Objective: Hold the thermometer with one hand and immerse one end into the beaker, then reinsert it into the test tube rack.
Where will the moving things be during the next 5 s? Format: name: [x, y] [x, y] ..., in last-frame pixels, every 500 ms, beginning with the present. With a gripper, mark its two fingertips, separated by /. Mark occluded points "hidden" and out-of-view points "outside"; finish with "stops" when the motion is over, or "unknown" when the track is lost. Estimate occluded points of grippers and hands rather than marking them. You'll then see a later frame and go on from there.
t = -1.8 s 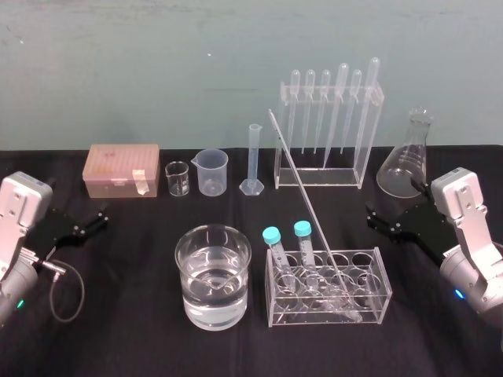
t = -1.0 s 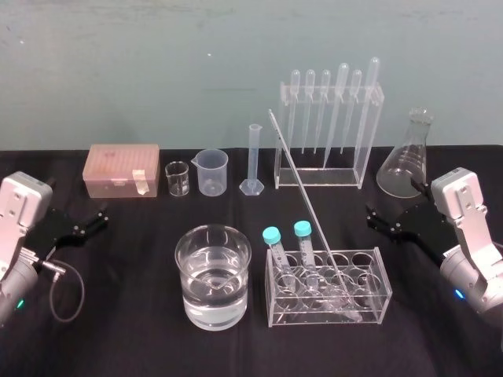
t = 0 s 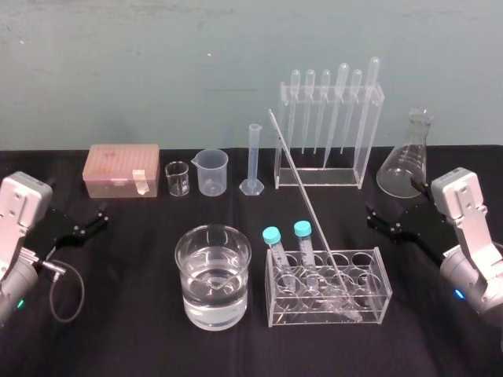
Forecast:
glass thermometer: [310, 206] [310, 206] [310, 206] [310, 206] [310, 206] [310, 206] [310, 206] [309, 206] [308, 194] [322, 178] [332, 146]
robot's right gripper: [361, 201]/[403, 178] [363, 192]/[404, 173] [335, 174]/[368, 152] [284, 170]/[311, 144] [254, 170]/[282, 143] [253, 168]/[282, 142] [258, 163]/[276, 146] [267, 157]/[272, 153] [271, 150]/[273, 148] [295, 123]/[298, 121] [313, 128]/[315, 126]

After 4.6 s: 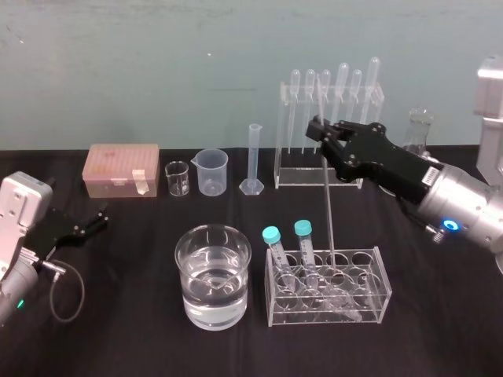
glass thermometer: [326, 174] [333, 139] [340, 104] [331, 76] [257, 87] [204, 118] [196, 158] [198, 188] [199, 200] [200, 208] [200, 209]
robot's right gripper: [302, 124]/[304, 122] [313, 127]/[316, 125] [330, 67]/[332, 65] outside [219, 8]/[220, 5] [169, 48]/[170, 45] [165, 111]/[166, 108] [167, 144]/[168, 141] [167, 156]/[168, 153] [170, 160]/[171, 157] [170, 161]/[171, 158]

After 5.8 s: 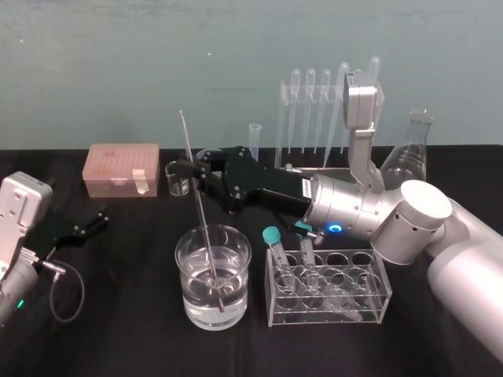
glass thermometer: [201, 211] [202, 213] [202, 212] [202, 211] [202, 211] [202, 213] [203, 214] [202, 214] [205, 196] [217, 143] [265, 82]
robot's right gripper: [170, 164]/[171, 161] [171, 166]/[171, 163] [170, 165]/[171, 162] [170, 165]/[171, 161] [170, 165]/[171, 162] [171, 167]/[171, 164] [171, 167]/[172, 164] [170, 167]/[171, 164] [171, 165]/[172, 162] [184, 98]/[185, 95] outside

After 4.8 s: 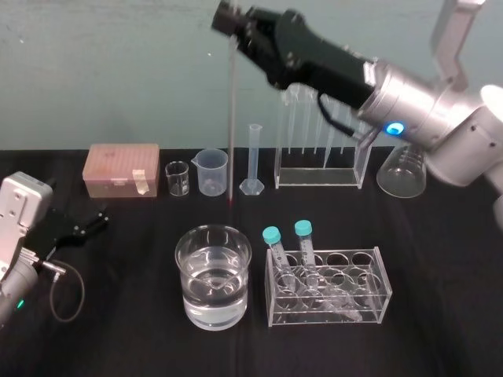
glass thermometer: [232, 88] [314, 72] [353, 117] [362, 148] [351, 169] [342, 187] [341, 197] [337, 200] [328, 202] [319, 203] [311, 203]
robot's right gripper: [207, 13]/[208, 9] outside [353, 60]/[356, 58] [348, 84]/[350, 82] [333, 109]/[335, 107] [325, 136]/[327, 134] [323, 148]/[325, 146] [320, 151]/[322, 149] [313, 153]/[323, 143] [306, 159]/[328, 137] [361, 141]/[402, 126]

